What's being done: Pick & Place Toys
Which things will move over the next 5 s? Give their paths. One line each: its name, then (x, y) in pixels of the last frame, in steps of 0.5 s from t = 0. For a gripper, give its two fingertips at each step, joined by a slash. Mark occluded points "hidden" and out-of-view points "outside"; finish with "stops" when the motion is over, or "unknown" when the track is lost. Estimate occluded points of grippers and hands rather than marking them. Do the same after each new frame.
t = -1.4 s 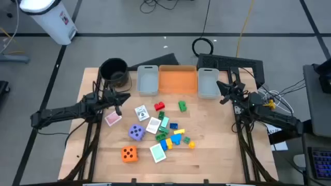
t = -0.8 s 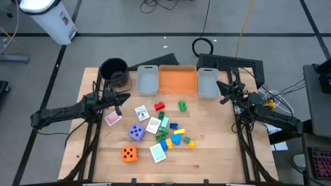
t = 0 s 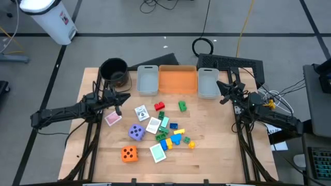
robot's left gripper: (131, 95)/(132, 96) (131, 95)/(132, 96) (131, 95)/(132, 96) (130, 92)/(130, 93) (114, 80)/(114, 81) (109, 77)/(108, 78) (126, 80)/(126, 81) (132, 87)/(132, 91) (132, 88)/(135, 98) (135, 88)/(138, 96) (138, 89)/(142, 97)
robot's right gripper: (215, 83)/(215, 83) (215, 83)/(215, 83) (208, 85)/(208, 85) (192, 74)/(192, 74) (181, 74)/(181, 74) (181, 75)/(181, 75) (181, 75)/(181, 75) (181, 75)/(181, 75) (179, 80)/(179, 78) (176, 94)/(177, 88) (176, 101)/(179, 94)

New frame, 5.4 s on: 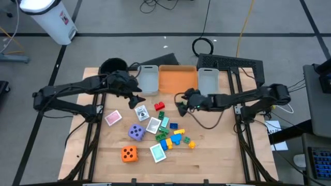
green toy block: (183, 106) (183, 106) (183, 106) (182, 106) (180, 105) (178, 106) (175, 107) stops
robot's right gripper: (175, 103)/(181, 97) (179, 105)/(186, 101) (180, 106)/(187, 102) (180, 108)/(186, 105) (181, 108)/(186, 105) (181, 107)/(183, 106) (178, 104)/(179, 104) (167, 106)/(168, 105) (163, 104)/(163, 98) (164, 97)/(164, 88) (174, 107)/(171, 99)

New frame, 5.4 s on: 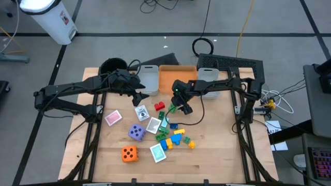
green toy block: (173, 107) (173, 106) (174, 108) (176, 110) (176, 110) (176, 110) (176, 110) (175, 109) (174, 109) (170, 104) (164, 93)
robot's right gripper: (177, 109)/(174, 102) (176, 108)/(173, 102) (178, 110)/(177, 104) (179, 113)/(177, 107) (178, 113)/(176, 108) (178, 113)/(176, 108) (178, 113)/(176, 108) (177, 110)/(176, 107) (176, 108)/(176, 108) (173, 106)/(173, 105) (165, 89)/(165, 89)

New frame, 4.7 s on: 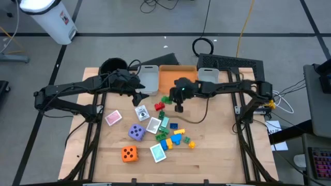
green toy block: (167, 100) (162, 87) (162, 86) (161, 85) (161, 84) (161, 84) (161, 84) (161, 84) (161, 84) (161, 83) (160, 78)
robot's left gripper: (145, 87)/(149, 95) (151, 78)/(155, 86) (156, 77)/(157, 85) (165, 81)/(165, 88) (167, 80)/(166, 87) (167, 78)/(166, 86) (167, 79)/(166, 85) (167, 81)/(166, 84) (167, 81)/(166, 84) (166, 80)/(166, 84) (164, 74)/(164, 78)
robot's right gripper: (168, 99)/(168, 99) (162, 88)/(162, 88) (161, 86)/(161, 86) (161, 85)/(161, 85) (161, 85)/(161, 85) (161, 85)/(161, 85) (161, 85)/(161, 85) (161, 85)/(161, 85) (161, 86)/(161, 84) (162, 85)/(161, 80) (167, 80)/(167, 74)

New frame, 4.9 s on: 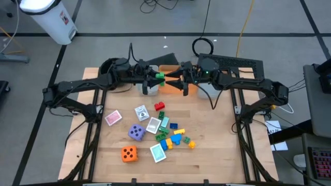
green toy block: (160, 79) (160, 73) (159, 68) (165, 63) (164, 66) hidden hidden hidden (164, 83) stops
robot's left gripper: (165, 76)/(165, 80) (156, 66)/(157, 70) (161, 66)/(163, 70) (167, 64)/(170, 67) (167, 65)/(170, 68) (167, 71)/(168, 74) (169, 80)/(169, 84) (167, 84)/(168, 88) stops
robot's right gripper: (166, 82)/(166, 76) (168, 81)/(168, 75) (178, 82)/(180, 77) (189, 84)/(192, 78) (195, 87)/(199, 83) stops

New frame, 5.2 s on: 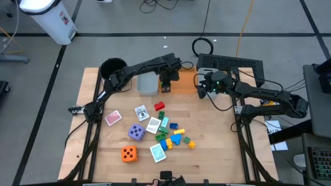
robot's left gripper: (166, 84)/(166, 88) (166, 85)/(167, 88) (167, 84)/(167, 88) (167, 85)/(167, 89) (166, 82)/(166, 89) (170, 66)/(172, 73) (156, 49)/(158, 57) (165, 85)/(165, 92) (149, 100)/(151, 107) (145, 113)/(148, 117) (156, 123)/(159, 126)
robot's right gripper: (195, 86)/(199, 82) (195, 86)/(199, 82) (195, 86)/(199, 82) (195, 86)/(199, 82) (195, 86)/(199, 82) (195, 86)/(199, 82) (194, 84)/(198, 82) (187, 89)/(190, 86) (182, 100)/(184, 96) (179, 116)/(180, 110) (196, 145)/(195, 137)

